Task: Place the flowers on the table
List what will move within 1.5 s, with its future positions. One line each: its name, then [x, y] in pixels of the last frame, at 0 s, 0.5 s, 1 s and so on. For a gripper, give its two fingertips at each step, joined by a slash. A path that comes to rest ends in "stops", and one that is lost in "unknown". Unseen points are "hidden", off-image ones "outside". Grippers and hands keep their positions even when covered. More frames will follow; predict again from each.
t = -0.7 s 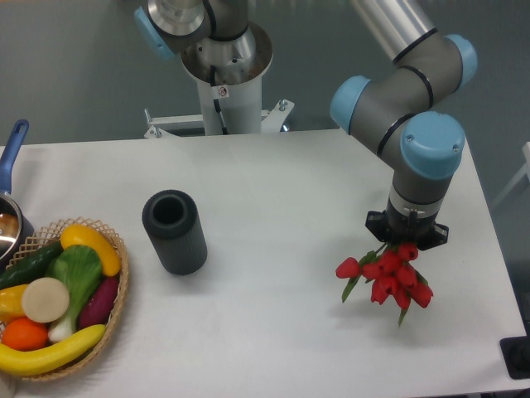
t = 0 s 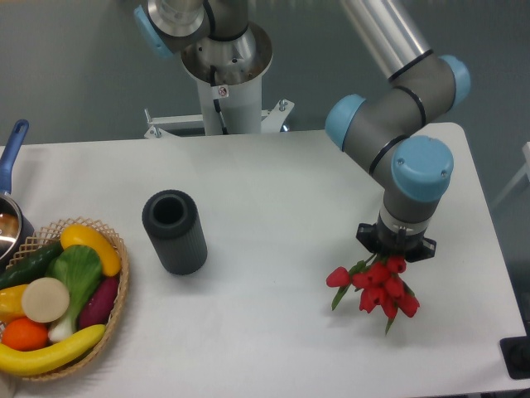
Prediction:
bunch of red tulips: [381, 277] [373, 290] [371, 298] [371, 298]
black robot gripper: [388, 260]/[397, 263] [378, 271]/[393, 274] [363, 258]/[416, 270] [398, 219]/[452, 232]

